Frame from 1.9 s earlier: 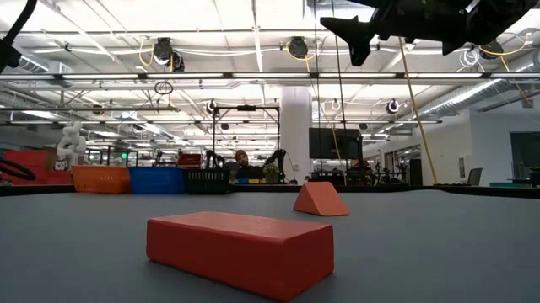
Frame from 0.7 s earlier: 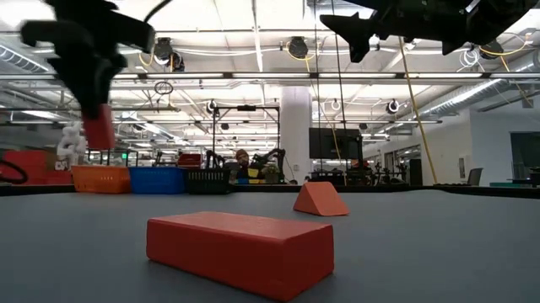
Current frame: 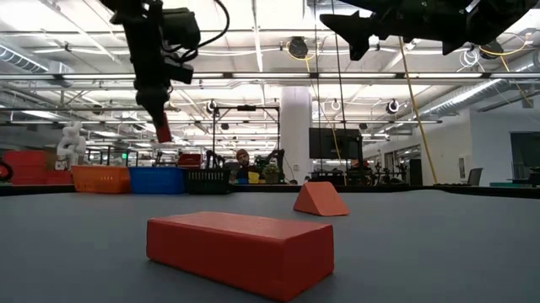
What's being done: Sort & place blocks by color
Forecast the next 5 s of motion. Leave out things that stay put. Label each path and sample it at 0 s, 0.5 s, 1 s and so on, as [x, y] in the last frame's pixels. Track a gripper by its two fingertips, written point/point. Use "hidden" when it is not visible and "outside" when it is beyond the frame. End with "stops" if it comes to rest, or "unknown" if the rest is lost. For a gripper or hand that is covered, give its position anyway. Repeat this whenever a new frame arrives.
robot's left gripper: [162, 121]/[162, 125] [160, 125]/[160, 131] [164, 133]/[164, 139] [105, 123]/[103, 107] [25, 39]/outside outside outside outside outside outside outside
robot's right gripper: outside/[319, 18] [329, 5]/[320, 27] [325, 13]/[319, 34] [325, 11]/[318, 30] [325, 10]/[318, 30] [325, 1]/[318, 22] [325, 16]/[319, 39] [328, 23]/[321, 46] stops

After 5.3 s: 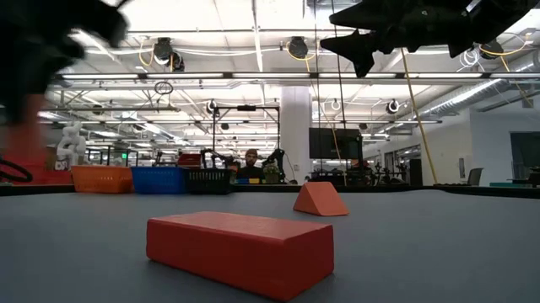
orange block: [25, 125] [111, 98] [118, 127] hidden hidden hidden hidden hidden hidden hidden hidden
robot's left gripper: [27, 124]/[11, 125] [109, 98]/[113, 101] [125, 121]/[131, 125] [117, 146]/[122, 152] [123, 140]/[129, 146] [106, 159]/[112, 165] [119, 165]/[129, 168] [115, 160]/[122, 164] [118, 162]/[118, 162] [145, 163]/[145, 163] [122, 152]/[122, 152]

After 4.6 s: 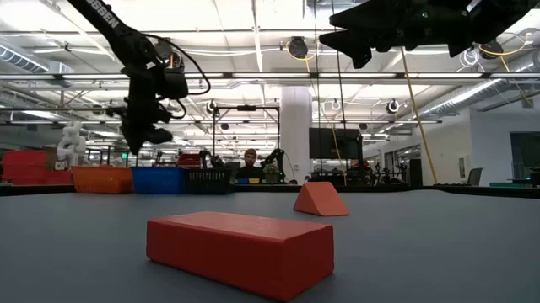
robot's left gripper: [136, 155]/[136, 155] [121, 154]/[121, 154] [112, 174]/[112, 174] [109, 166]/[109, 166] [98, 169]/[98, 169] [87, 160]/[87, 160] [91, 164]/[91, 164] [104, 166]/[104, 167] [114, 171]/[116, 173] [106, 165]/[108, 169] [147, 131]/[151, 132]

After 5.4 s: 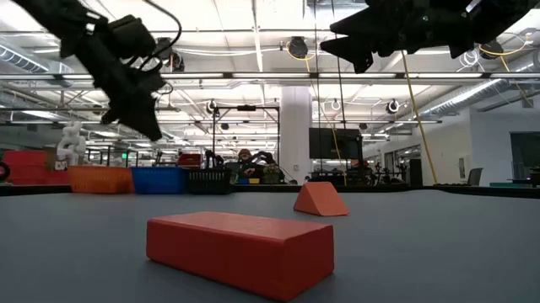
orange triangular block: [321, 200] [321, 200] [321, 200] [321, 200] [321, 200] [321, 200] [321, 200] [321, 200] [322, 201] [326, 202] [331, 203]
robot's left gripper: [159, 139]/[162, 137] [102, 169]/[107, 170] [86, 177]/[91, 179] [94, 178]/[99, 180] [97, 181]/[103, 183] [138, 153]/[143, 152] [210, 71]/[212, 66] [187, 85]/[187, 70] [190, 86]/[189, 60] [189, 61]/[185, 31] [190, 60]/[185, 30]
robot's right gripper: [329, 27]/[321, 45] [328, 22]/[320, 40] [328, 20]/[320, 39] [328, 19]/[320, 38] [328, 19]/[320, 38] [328, 20]/[320, 38] [315, 79]/[319, 85] [308, 117]/[313, 126] [308, 149]/[319, 160] [311, 187]/[332, 201] [296, 179]/[317, 192]

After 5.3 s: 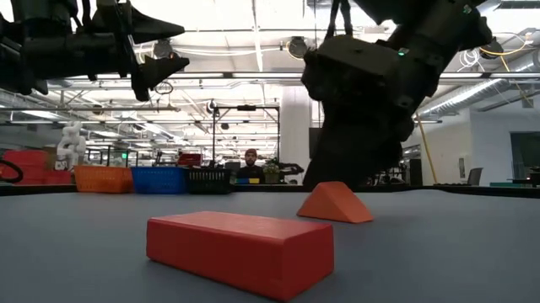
orange triangular block: [334, 204] [355, 204] [361, 204] [361, 204] [361, 203] [359, 202] [334, 165] [298, 127] [265, 103] [240, 85] [242, 86]
robot's left gripper: [190, 60]/[185, 30] [190, 64]/[186, 34] [190, 66]/[186, 36] [190, 65]/[185, 34] [190, 65]/[185, 34] [190, 66]/[185, 36] [190, 66]/[185, 36] [188, 60]/[185, 30] [186, 74]/[187, 64] [208, 83]/[207, 71] [230, 83]/[228, 69]
robot's right gripper: [311, 182]/[326, 194] [322, 153]/[326, 155] [379, 124]/[359, 126] [337, 154]/[344, 165] [354, 197]/[375, 203] [350, 199]/[366, 201] [356, 184]/[359, 186] [254, 113]/[259, 117] [236, 78]/[236, 87] [241, 85]/[241, 88] [241, 82]/[242, 84]

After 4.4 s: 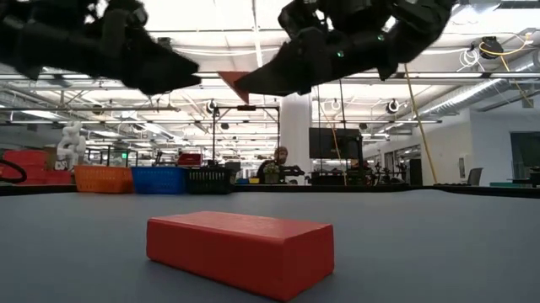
orange triangular block: [239, 84] [243, 87] [241, 82] [242, 82] [241, 79] [241, 77] [218, 91] [163, 132] [133, 154] hidden hidden
robot's left gripper: [200, 80]/[198, 68] [229, 77]/[226, 62] [231, 78]/[231, 66] [232, 81]/[232, 71] [234, 72]/[234, 66] [234, 70]/[234, 65] [220, 81]/[224, 78] [160, 125]/[169, 125] [126, 147]/[136, 149] [125, 149]/[146, 153] [119, 154]/[140, 156]
robot's right gripper: [238, 84]/[238, 86] [242, 83]/[242, 86] [241, 83]/[242, 85] [241, 82]/[242, 85] [241, 82]/[242, 85] [241, 81]/[243, 87] [251, 114]/[254, 114] [254, 94]/[258, 96] [261, 78]/[264, 83] [261, 79]/[264, 84] [262, 81]/[266, 87]

